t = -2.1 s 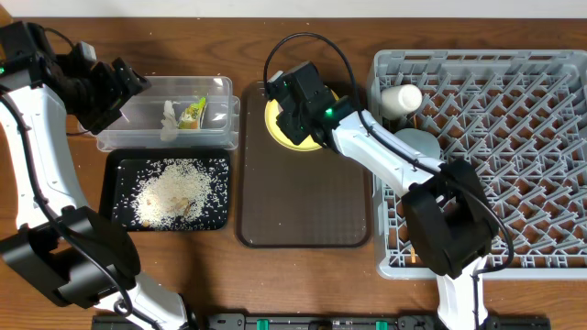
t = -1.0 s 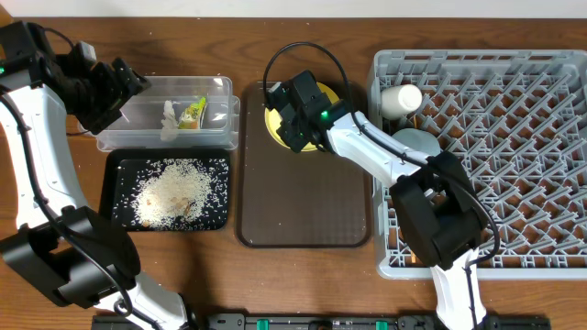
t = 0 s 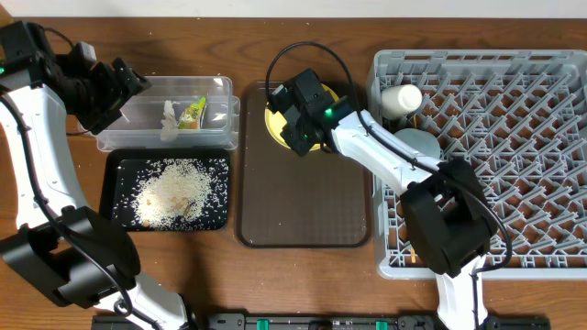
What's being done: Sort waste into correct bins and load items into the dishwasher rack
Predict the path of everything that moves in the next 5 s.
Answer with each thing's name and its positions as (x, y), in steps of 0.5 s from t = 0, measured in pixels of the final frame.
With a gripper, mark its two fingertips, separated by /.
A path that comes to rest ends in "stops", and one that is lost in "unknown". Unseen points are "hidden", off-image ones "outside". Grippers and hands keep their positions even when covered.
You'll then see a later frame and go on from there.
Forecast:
pink bowl: hidden hidden hidden hidden hidden hidden (382, 157) (395, 193) (402, 211) (409, 213) (417, 221)
robot's right gripper: (291, 135)/(296, 130) (293, 134)/(296, 132) (296, 138)/(300, 135) (298, 136)/(300, 134) (299, 133)/(299, 133) (313, 127)/(313, 127) (379, 160)/(379, 160) (402, 191)/(402, 191) (415, 204)/(415, 204) (424, 205)/(424, 205) (447, 199)/(447, 199)

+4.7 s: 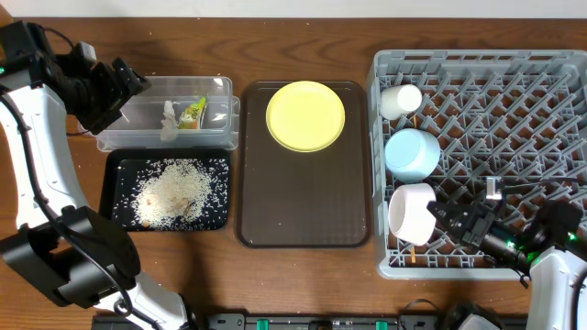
pink bowl: (412, 214) (420, 227) (423, 231) stops
yellow plate: (305, 115) (305, 115) (305, 115) (305, 115) (305, 115) (305, 115) (305, 115) (295, 129) (277, 159) stops
robot's right gripper: (430, 205)/(430, 205) (454, 194)/(455, 195) (483, 162)/(486, 165) (392, 115)/(418, 111) (334, 109)/(359, 101) (324, 104)/(344, 96) (318, 115)/(338, 106) (285, 153)/(298, 143) (263, 189)/(274, 176) (297, 134)/(317, 120) (308, 156)/(327, 144)

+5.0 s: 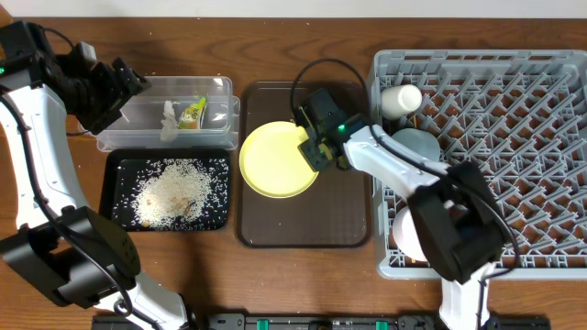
yellow plate: (280, 159) (283, 165) (349, 144) (472, 100) (477, 107) (463, 114) (454, 113) stops
robot's right gripper: (308, 156)/(327, 144) (312, 149)/(312, 149) (351, 94)/(351, 94) (509, 81)/(509, 81) (516, 91)/(516, 91) (498, 96)/(498, 96) (459, 96)/(490, 88) (438, 89)/(488, 76) (377, 85)/(423, 72) (371, 87)/(417, 73) (372, 93)/(417, 79)

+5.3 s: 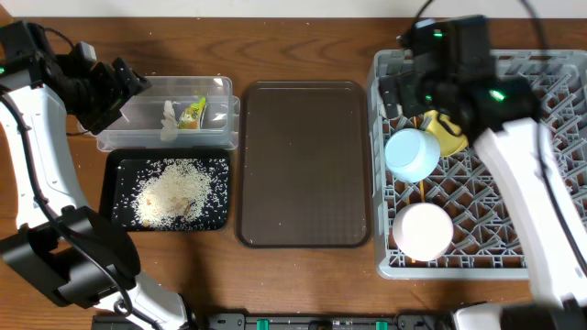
robot's left gripper: (122, 111)/(149, 84) (122, 111)/(149, 84) (122, 111)/(149, 84) (122, 111)/(149, 84) (122, 111)/(149, 84) (122, 111)/(149, 84) (122, 111)/(149, 84) (122, 111)/(149, 84) (123, 89)/(161, 68) (181, 187)/(227, 189) (178, 180)/(223, 192)
robot's right gripper: (383, 89)/(432, 74) (430, 112)/(498, 88) (447, 221)/(512, 203) (421, 184)/(475, 172) (423, 189)/(473, 185) (435, 187)/(485, 186) stops

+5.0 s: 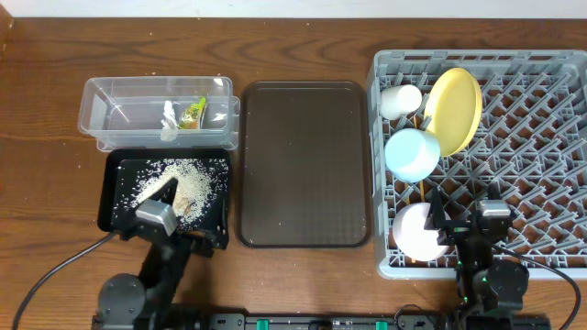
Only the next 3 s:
robot's left gripper: (178, 177)/(224, 190) (170, 176)/(215, 180) (168, 188)/(211, 186) (166, 188)/(211, 187) (157, 189)/(202, 186) stops

